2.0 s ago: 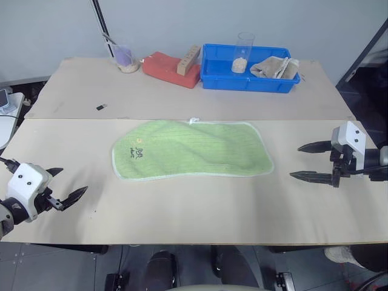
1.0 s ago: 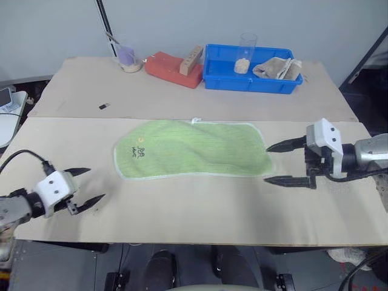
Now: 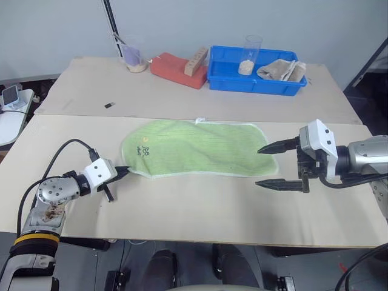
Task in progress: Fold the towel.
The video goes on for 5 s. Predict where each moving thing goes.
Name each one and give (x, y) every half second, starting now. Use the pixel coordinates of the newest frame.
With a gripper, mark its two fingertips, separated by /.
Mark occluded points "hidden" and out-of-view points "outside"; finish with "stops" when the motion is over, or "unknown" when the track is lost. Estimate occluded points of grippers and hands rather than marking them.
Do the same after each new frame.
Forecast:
green towel: (199, 149) (196, 149) (196, 148) (195, 129) (196, 96) (199, 164) (199, 172) (200, 166) stops
left gripper: (130, 167)/(130, 170) (125, 161)/(125, 165) (123, 160)/(125, 163) (118, 124)/(119, 127) (97, 90)/(97, 93) (112, 182)/(112, 185) (112, 173)/(112, 176) (122, 149)/(122, 151) (112, 135)/(128, 151) (170, 149)/(172, 179) (182, 153)/(182, 186)
right gripper: (257, 152)/(255, 183) (265, 159)/(265, 186) (268, 160)/(267, 169) (276, 124)/(276, 126) (298, 87)/(298, 90) (289, 178)/(289, 180) (287, 178)/(287, 180) (276, 158)/(275, 159) (295, 135)/(280, 145) (307, 168)/(288, 173) (285, 177)/(280, 178)

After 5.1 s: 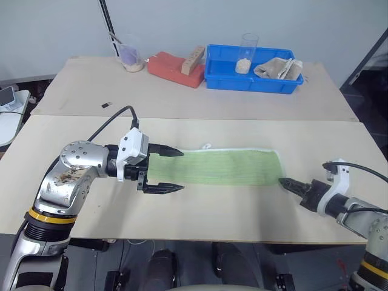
green towel: (200, 166) (198, 165) (198, 165) (198, 165) (202, 166) (215, 168) (201, 167) (199, 168) (199, 168) (199, 168) (207, 168)
left gripper: (184, 154)/(184, 187) (187, 154)/(188, 187) (186, 157)/(187, 189) (187, 157)/(188, 190) (188, 158)/(189, 192) (179, 153)/(181, 188) (173, 154)/(177, 190) (158, 156)/(172, 180) (141, 163)/(157, 168) (142, 169)/(145, 167) (157, 163)/(159, 163)
right gripper: (281, 179)/(278, 179) (274, 169)/(272, 170) (276, 166)/(274, 167) (275, 166)/(273, 168) (280, 162)/(278, 164) (289, 161)/(287, 163) (224, 167)/(222, 169) (216, 162)/(211, 171) (214, 152)/(207, 176) (215, 150)/(214, 179) (234, 149)/(232, 178)

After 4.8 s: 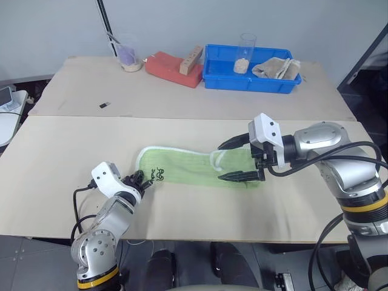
green towel: (199, 168) (218, 167) (229, 162) (228, 165) (227, 165) (227, 165) (233, 165) (234, 166) (234, 167) (237, 148) (246, 124)
left gripper: (139, 172)/(142, 170) (183, 150)/(184, 153) (253, 159)/(255, 162) (251, 152)/(262, 174) (194, 142)/(201, 173) (185, 148)/(187, 183) (185, 146)/(187, 182) (187, 144)/(190, 180) (189, 142)/(192, 179) (189, 135)/(193, 171) (187, 129)/(192, 165)
right gripper: (218, 148)/(218, 177) (258, 151)/(255, 178) (281, 156)/(273, 184) (284, 150)/(273, 176) (258, 148)/(242, 164) (244, 154)/(233, 160) (253, 156)/(249, 158) (265, 149)/(249, 158) (266, 158)/(246, 164) (260, 140)/(249, 142) (266, 114)/(262, 115)

